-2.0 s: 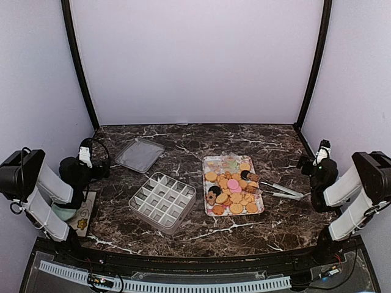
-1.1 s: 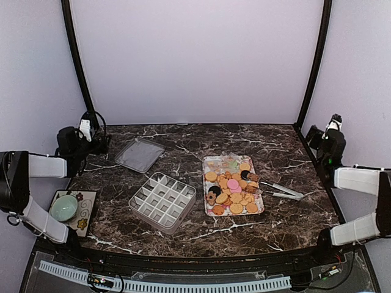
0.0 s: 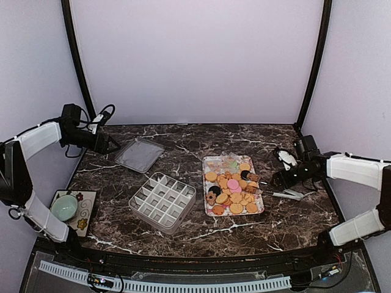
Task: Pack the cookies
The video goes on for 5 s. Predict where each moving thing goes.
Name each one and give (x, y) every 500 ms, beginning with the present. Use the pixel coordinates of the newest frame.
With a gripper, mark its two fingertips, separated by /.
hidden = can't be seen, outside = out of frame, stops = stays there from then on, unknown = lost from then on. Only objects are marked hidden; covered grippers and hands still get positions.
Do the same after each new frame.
white-handled tongs: (276, 190) (276, 190) (276, 190) (276, 190) (275, 191) (272, 184) (243, 168) (204, 169) (193, 176) (187, 178) (184, 168)
robot's left gripper: (108, 143)/(120, 148) (110, 142)/(121, 147) (122, 145)/(132, 153) (126, 146)/(135, 155) (127, 146)/(136, 156) (129, 144)/(137, 155) (145, 137)/(148, 151) (162, 149)/(157, 168) (161, 163)/(158, 177) (159, 166)/(156, 175) (157, 171)/(157, 172)
robot's right gripper: (271, 184)/(285, 175) (271, 189)/(280, 182) (271, 179)/(272, 178) (267, 179)/(273, 172) (269, 189)/(275, 182) (272, 182)/(273, 182) (250, 161)/(250, 160) (201, 170)/(201, 169) (185, 170)/(186, 170) (182, 173)/(182, 172) (178, 170)/(186, 158)

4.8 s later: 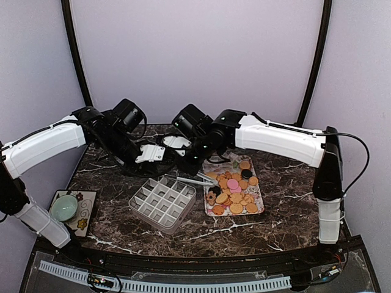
white-handled tongs: (183, 176) (186, 149) (190, 122) (192, 97) (189, 89) (186, 85) (186, 87) (186, 91) (186, 94) (191, 99) (209, 104)
robot's left gripper: (156, 173)/(156, 174) (165, 152)/(165, 153) (164, 117)/(164, 117) (162, 107)/(161, 107) (161, 96)/(161, 96) (162, 96)/(161, 95) (161, 99)/(160, 99) (160, 101)/(160, 101) (160, 105)/(159, 105) (160, 105)/(159, 105) (150, 115)/(150, 117)
robot's right gripper: (179, 170)/(181, 166) (208, 114)/(228, 105) (222, 101)/(230, 105) (202, 95)/(202, 98) (198, 105)/(201, 106) (193, 86)/(193, 88) (198, 82)/(196, 84) (197, 81)/(194, 83) (195, 88)/(193, 90) (197, 88)/(195, 89) (218, 88)/(218, 89)

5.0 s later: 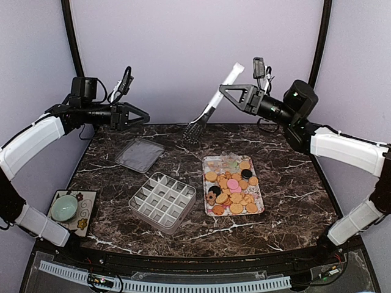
white-handled tongs: (213, 104) (233, 119) (239, 130) (246, 142) (240, 152) (238, 160) (241, 161) (242, 161) (241, 158) (240, 144) (197, 141)
compartmented cookie tin: (162, 202) (164, 203) (169, 205) (173, 207) stops
round pink cookie: (233, 184) (233, 184) (233, 184) (233, 184) (233, 184) (233, 184) (234, 183) (235, 183) (234, 180) (229, 167) (186, 167)
robot's left gripper: (148, 116)/(149, 119) (132, 171)/(136, 180) (129, 185)/(132, 194) (142, 199)/(142, 208) (143, 202)/(141, 210) (136, 175)/(137, 183) (135, 173)/(136, 181) (135, 171)/(137, 179) (136, 170)/(137, 177) (135, 169)/(137, 176) (128, 167)/(131, 172)
robot's right gripper: (220, 89)/(221, 89) (244, 111)/(249, 110) (257, 129)/(262, 129) (246, 135)/(252, 134) (235, 142)/(242, 141) (233, 156)/(243, 152) (240, 154)/(247, 152) (240, 154)/(246, 151) (239, 156)/(245, 153) (238, 139)/(244, 137) (197, 132)/(202, 129)

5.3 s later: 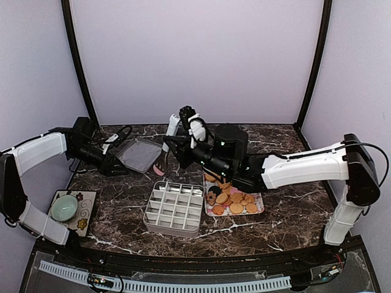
white-handled tongs: (167, 143) (163, 154) (164, 157) (163, 160) (163, 159) (162, 160) (160, 162) (162, 158) (171, 147) (220, 145) (239, 147)
round pink cookie: (158, 170) (156, 181) (158, 184) (159, 186) (159, 186) (159, 186) (160, 187) (159, 189) stops
robot's right gripper: (165, 138)/(170, 135) (159, 148)/(164, 144) (161, 155)/(166, 151) (159, 156)/(166, 151) (160, 155)/(165, 151) (156, 157)/(161, 153) (155, 158)/(161, 155) (153, 162)/(162, 156) (165, 143)/(174, 139) (223, 145)/(232, 143) (238, 140)/(248, 138)

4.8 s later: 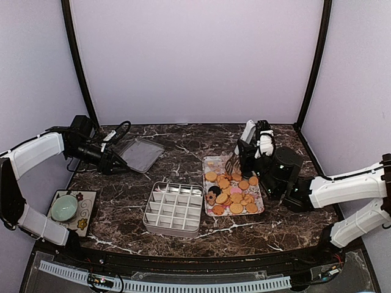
white-handled tongs: (241, 146) (236, 150) (236, 151) (236, 150) (234, 150) (235, 150) (233, 150) (233, 150) (228, 135) (187, 149) (179, 154)
orange flower-shaped cookie: (228, 175) (228, 175) (228, 175) (228, 175) (228, 175) (228, 175) (228, 175) (227, 174) (220, 160) (182, 175) (158, 192)
robot's right gripper: (238, 140)/(248, 139) (235, 142)/(244, 140) (235, 144)/(241, 143) (233, 142)/(241, 141) (233, 143)/(239, 142) (234, 142)/(239, 141) (230, 145)/(239, 142) (231, 144)/(237, 142) (228, 126)/(235, 124) (177, 143)/(184, 140) (172, 149)/(178, 146)

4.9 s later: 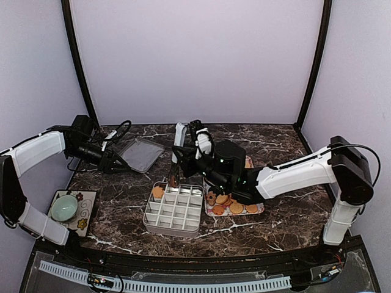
white-handled tongs: (177, 154) (199, 149) (220, 146) (234, 157) (246, 167) (248, 171) (246, 172) (243, 172) (238, 159) (234, 144) (213, 157)
golden leaf-shaped cookie: hidden hidden (236, 198) (236, 198) (236, 198) (235, 198) (233, 198) (233, 197) (226, 185) (218, 172) (202, 186)
robot's right gripper: (173, 148)/(179, 146) (171, 151)/(176, 148) (225, 139)/(230, 137) (244, 156)/(249, 155) (244, 159)/(253, 157) (245, 164)/(254, 162) (245, 164)/(250, 162) (240, 164)/(248, 163) (242, 159)/(248, 158) (238, 136)/(243, 135) (202, 157)/(207, 154)

